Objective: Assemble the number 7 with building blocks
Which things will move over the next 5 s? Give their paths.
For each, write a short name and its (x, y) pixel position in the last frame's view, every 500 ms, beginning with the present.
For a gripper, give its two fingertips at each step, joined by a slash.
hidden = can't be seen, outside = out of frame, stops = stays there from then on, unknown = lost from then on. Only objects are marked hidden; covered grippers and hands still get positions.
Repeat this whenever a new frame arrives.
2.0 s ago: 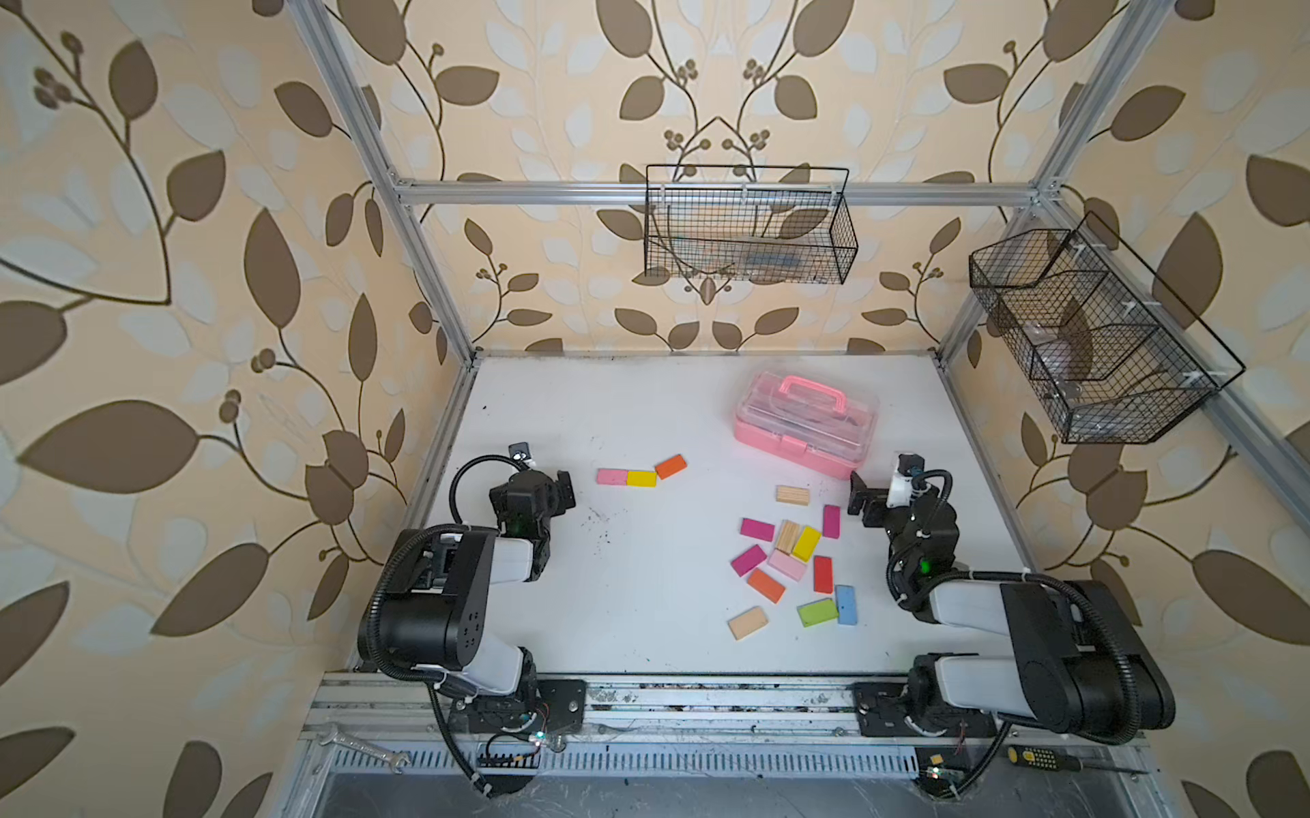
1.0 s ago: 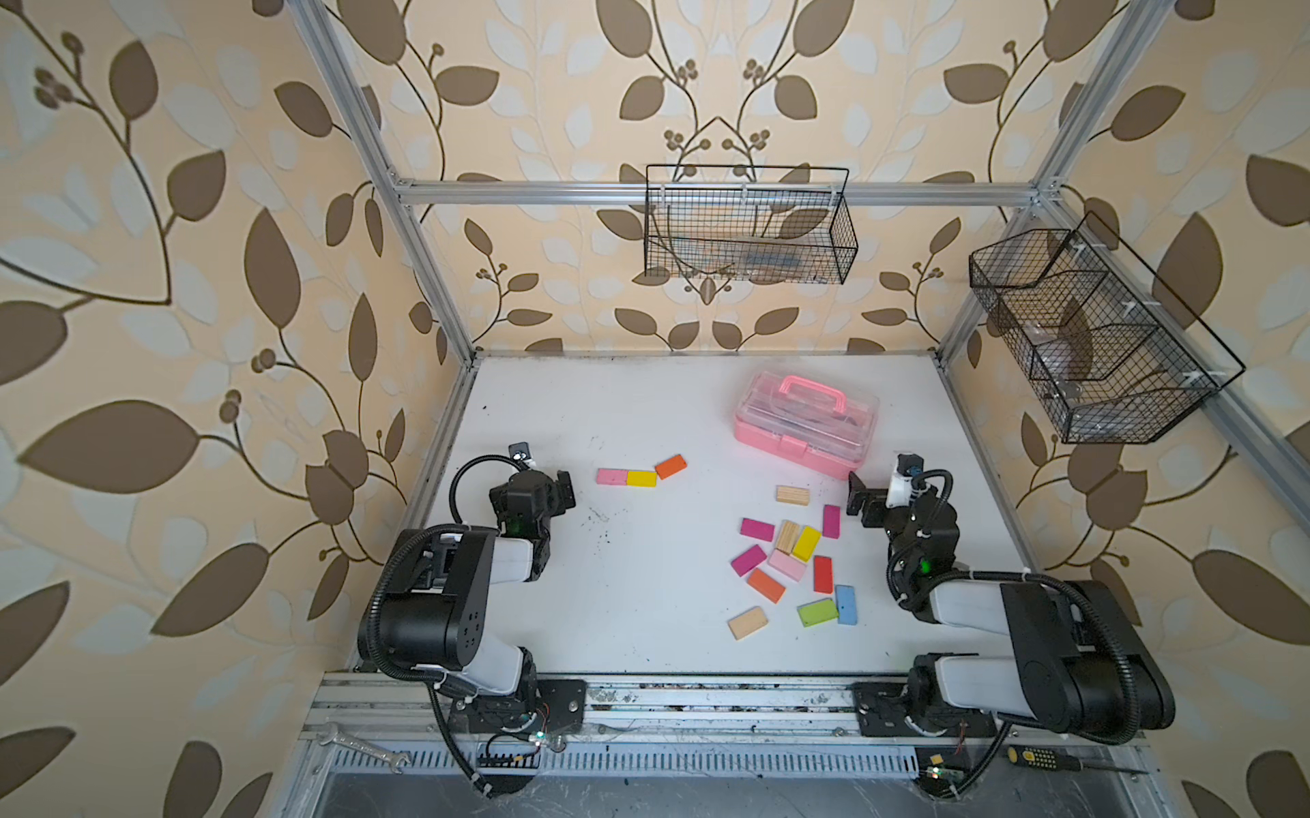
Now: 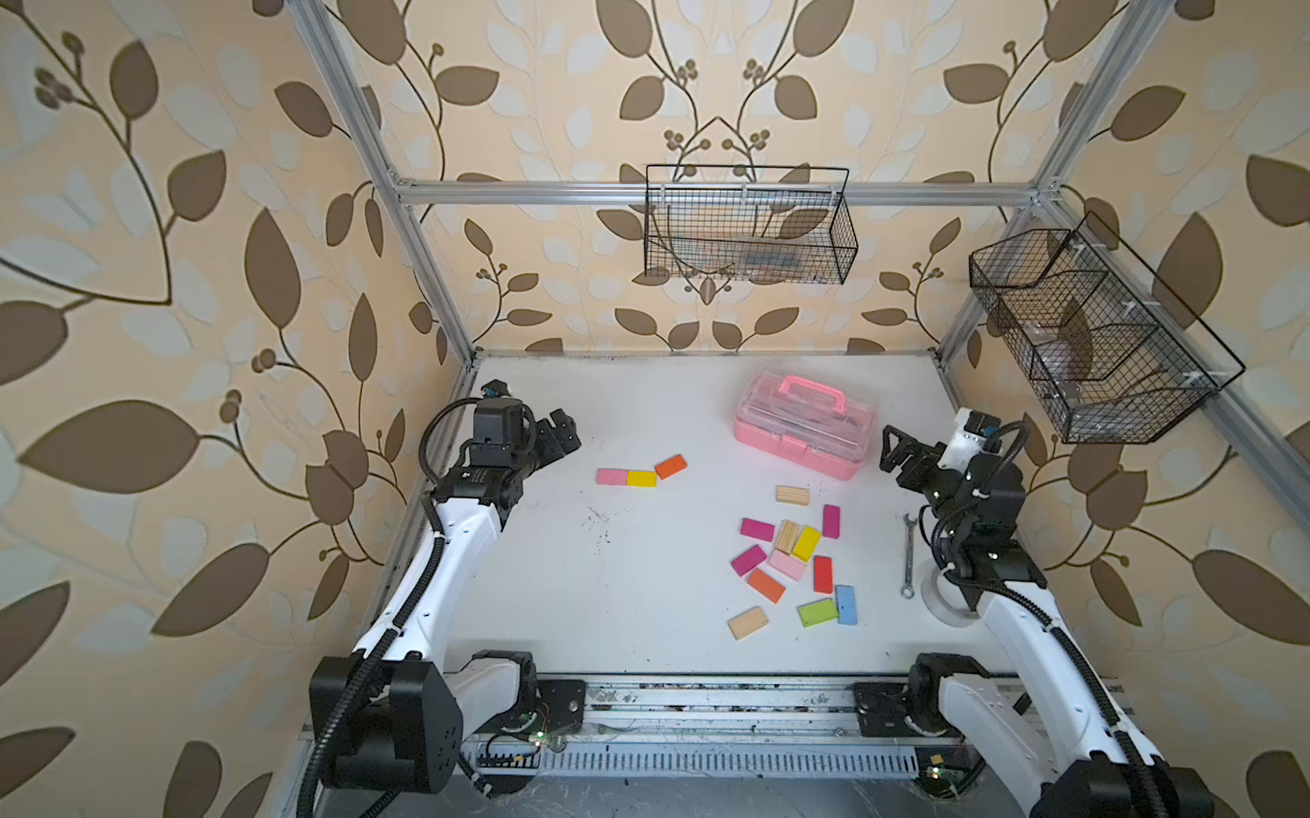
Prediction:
orange block: (669, 466) (669, 466) (669, 466) (669, 466) (669, 466) (669, 466) hidden (669, 464) (674, 463) (655, 477) (637, 513)
robot's left gripper: (525, 447)/(571, 423) (567, 492)/(611, 471) (590, 492)/(636, 480) (635, 457)/(671, 458) (651, 459)/(684, 466) (652, 462)/(683, 471) (651, 471)/(681, 481) (659, 460)/(686, 468) (670, 462)/(683, 465) (658, 449)/(673, 451) (624, 523)/(639, 522)
robot's right gripper: (887, 429)/(934, 444) (809, 455)/(848, 460) (768, 489)/(808, 484) (765, 493)/(805, 490) (782, 491)/(823, 494) (786, 493)/(826, 497) (786, 497)/(826, 501) (787, 495)/(828, 498) (791, 498)/(831, 502) (781, 501)/(820, 502) (739, 525)/(778, 520)

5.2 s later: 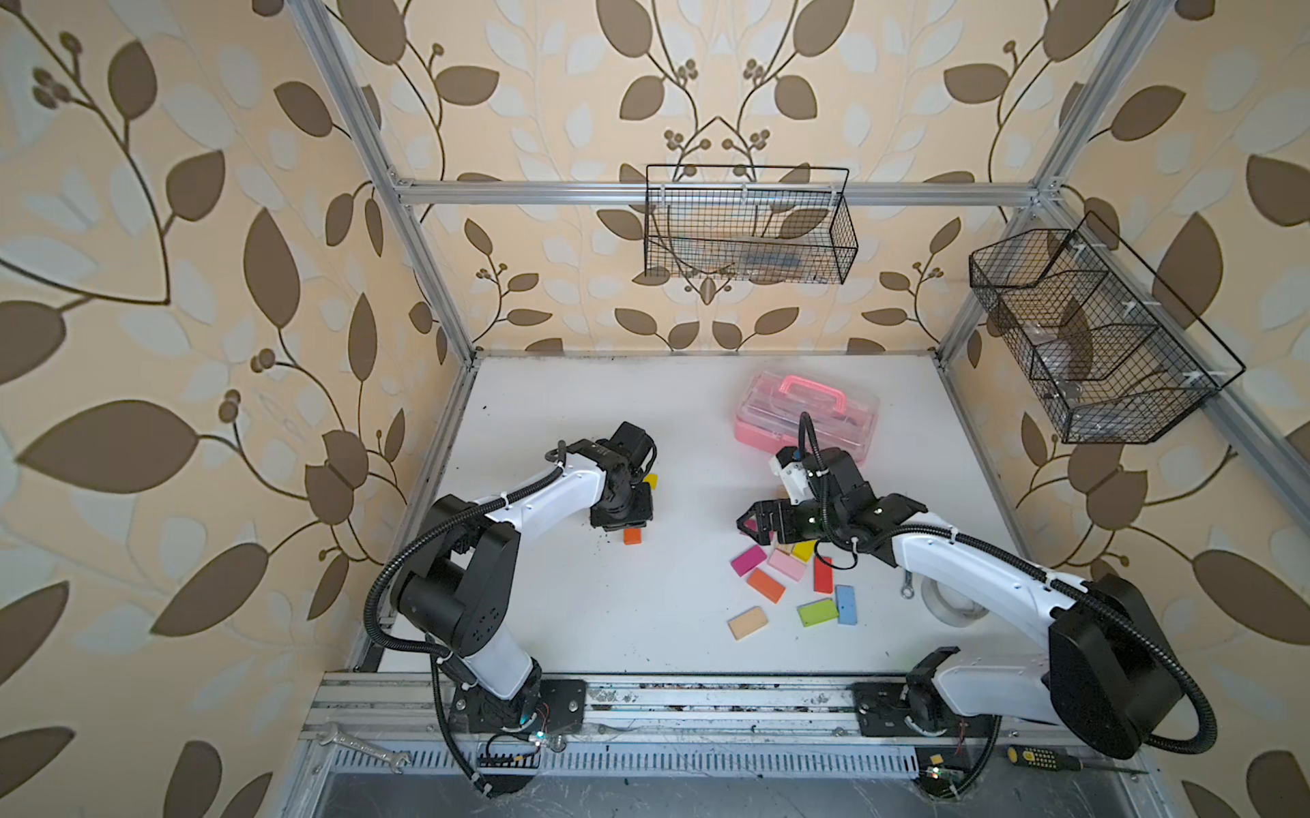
orange block: (632, 528) (638, 526) (643, 510) (645, 505) (645, 501) (645, 501) (645, 501) (645, 501) (645, 501) (645, 501) hidden
robot's left gripper: (626, 524)/(642, 522) (636, 518)/(651, 517) (638, 506)/(652, 506) (639, 501)/(653, 501) (641, 498)/(655, 498) (641, 497)/(655, 498) (639, 497)/(657, 497) (635, 498)/(658, 499) (629, 501)/(653, 502) (631, 493)/(658, 493) (672, 515)/(700, 524)
robot's right gripper: (739, 524)/(778, 519) (746, 516)/(786, 513) (751, 515)/(791, 512) (751, 515)/(791, 513) (751, 516)/(791, 514) (751, 516)/(791, 514) (751, 516)/(791, 514) (748, 519)/(788, 516) (747, 520)/(788, 517) (750, 521)/(792, 517) (773, 502)/(815, 506)

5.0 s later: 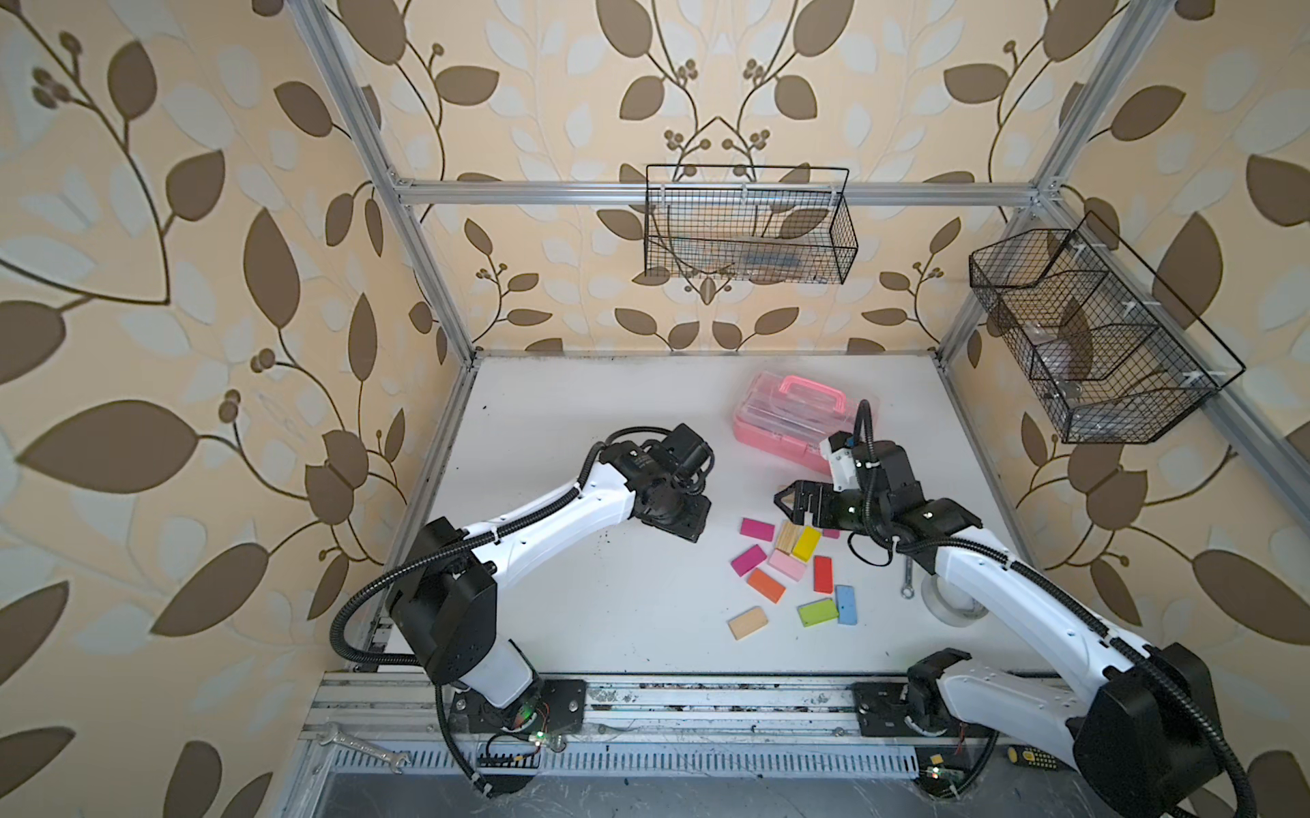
natural wood block: (747, 622) (747, 622) (747, 622) (747, 622) (741, 623) (704, 592) (664, 553) (647, 556) (648, 556) (644, 556) (636, 556)
robot's left gripper: (676, 520)/(703, 530) (716, 576)/(739, 597) (735, 602)/(755, 625) (741, 610)/(761, 632) (744, 618)/(752, 628) (693, 572)/(701, 574) (663, 545)/(670, 543) (649, 559)/(655, 557) (649, 553)/(656, 551) (637, 550)/(656, 546) (618, 555)/(626, 554)
robot's right gripper: (776, 499)/(818, 504) (824, 485)/(862, 502) (824, 490)/(860, 507) (823, 493)/(859, 511) (822, 495)/(858, 512) (812, 498)/(848, 513) (788, 505)/(827, 514) stops

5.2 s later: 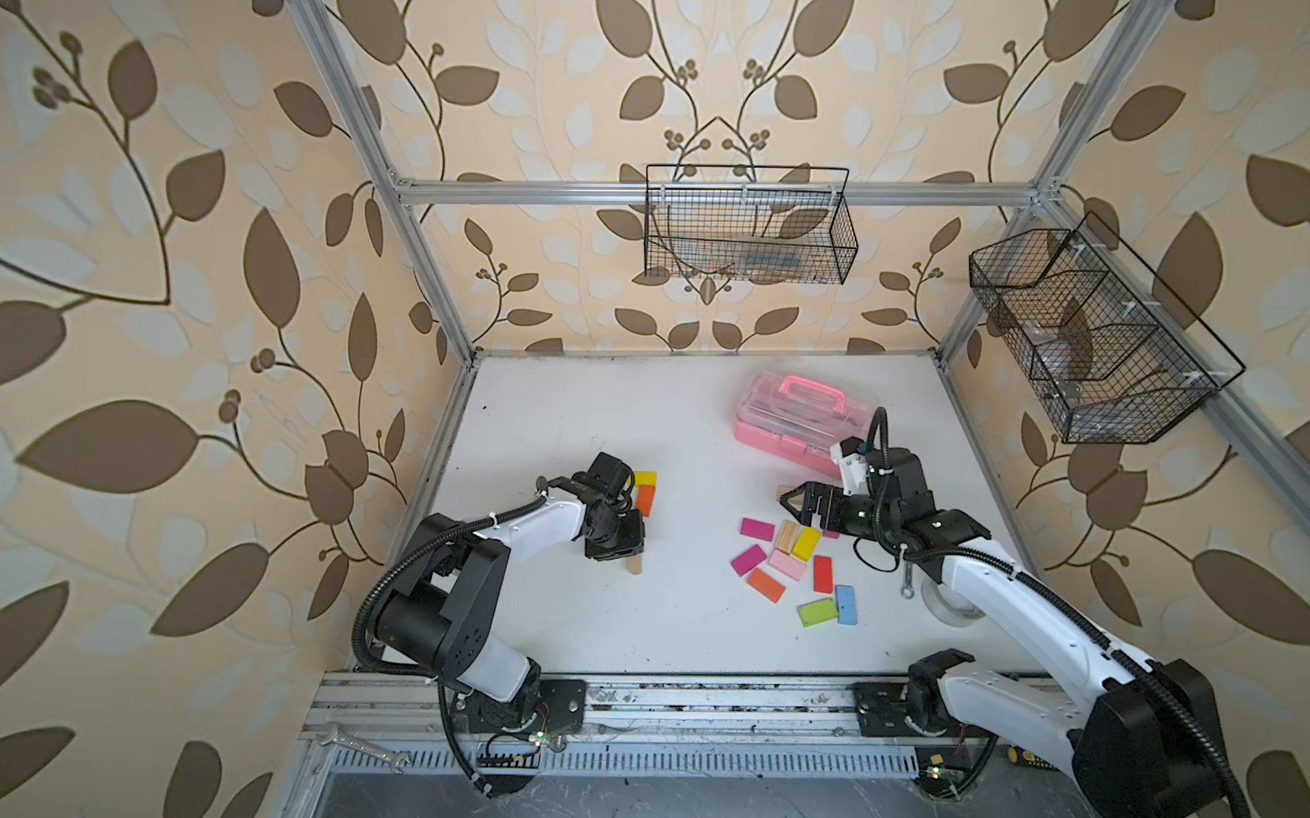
natural wood block: (632, 556) (645, 556) (657, 555) (669, 554) (661, 554) (629, 558) (634, 547) (640, 536) stops
robot's left gripper: (635, 552)/(642, 550) (663, 547)/(676, 542) (641, 545)/(663, 539) (649, 552)/(676, 555) (649, 551)/(667, 554) (620, 558)/(635, 561) (627, 546)/(642, 548) (633, 536)/(648, 538) stops

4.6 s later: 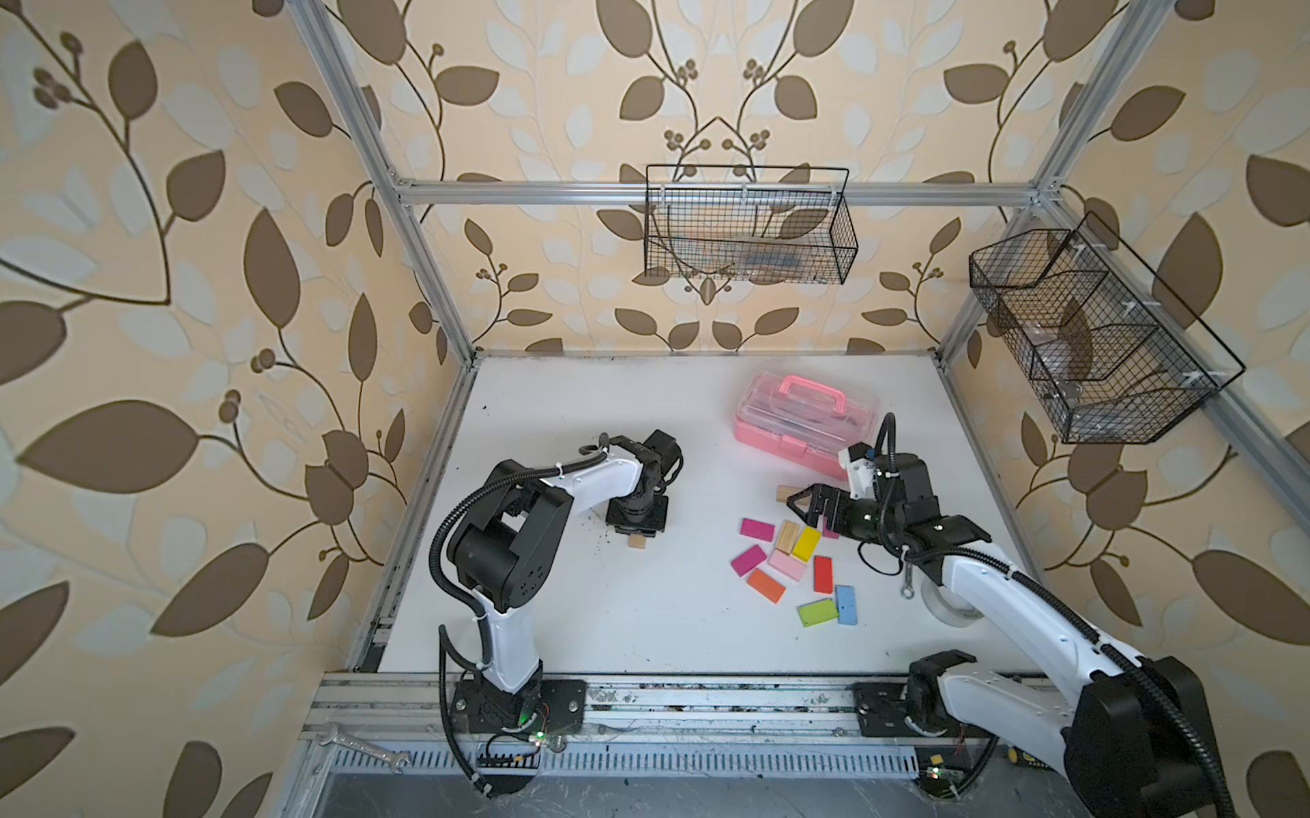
robot's left gripper: (631, 532)/(646, 534) (631, 530)/(646, 532) (625, 528)/(650, 532) (628, 500)/(660, 501) (614, 513)/(649, 509) (630, 528)/(668, 521) (650, 543)/(688, 532) (662, 548)/(704, 540) (650, 554)/(698, 548) (651, 529)/(702, 531) (653, 532)/(703, 535)
robot's right gripper: (789, 501)/(826, 513) (786, 503)/(823, 515) (781, 507)/(818, 517) (774, 500)/(812, 508) (762, 498)/(805, 503) (811, 492)/(858, 506) (804, 500)/(848, 513) (791, 500)/(838, 504) (803, 503)/(853, 507) (791, 479)/(840, 484) (775, 478)/(820, 479)

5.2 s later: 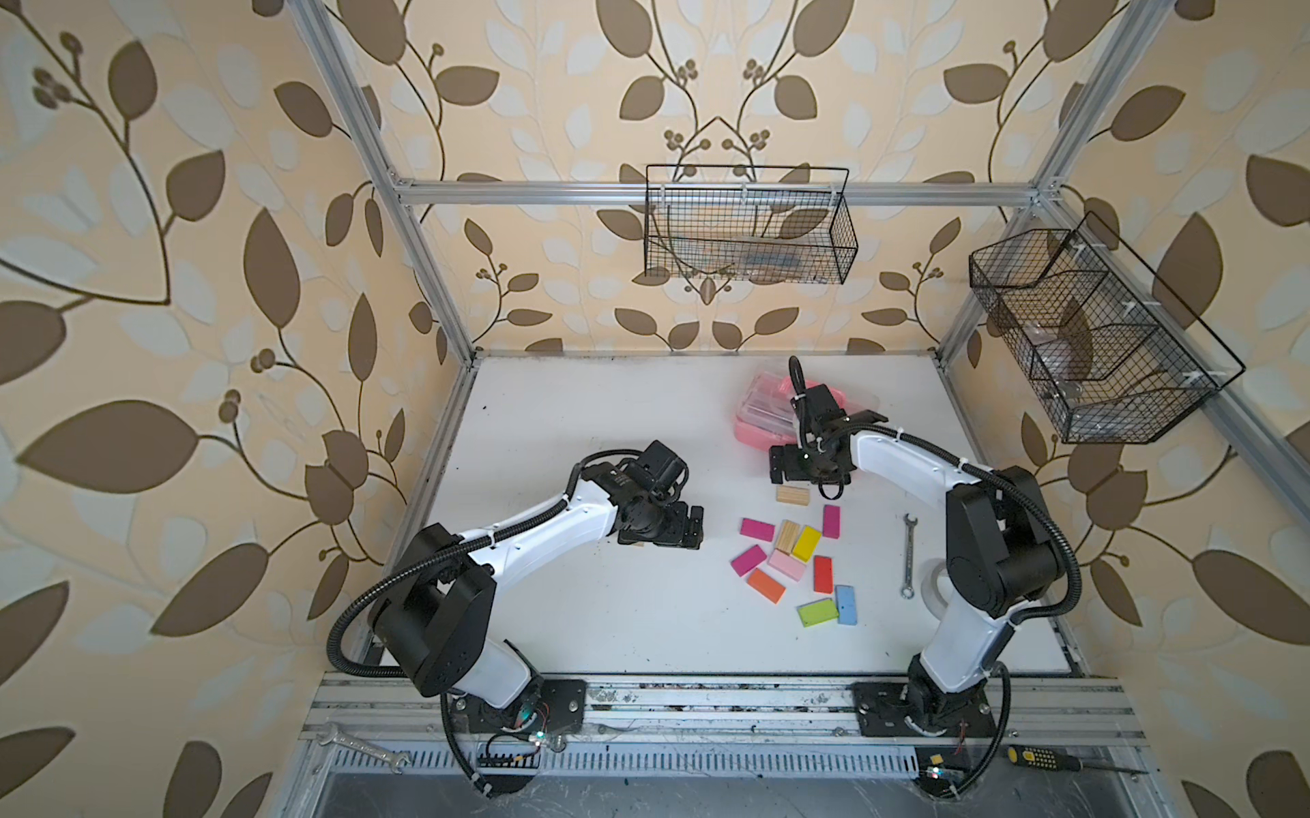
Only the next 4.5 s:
natural wood block: (792, 493) (792, 493) hidden hidden hidden hidden hidden hidden hidden (684, 566)
robot's left gripper: (649, 534)/(700, 537) (639, 539)/(689, 543) (638, 541)/(688, 545) (639, 544)/(688, 548) (634, 546)/(684, 550) (625, 537)/(676, 538) (583, 533)/(633, 519) (568, 556)/(619, 537) (581, 560)/(631, 541) (625, 558)/(674, 556)
robot's right gripper: (773, 474)/(819, 475) (770, 484)/(817, 487) (774, 486)/(814, 496) (776, 491)/(813, 498) (778, 491)/(808, 494) (771, 488)/(799, 489) (688, 532)/(711, 511) (681, 580)/(698, 554) (665, 583)/(691, 548) (749, 469)/(787, 471)

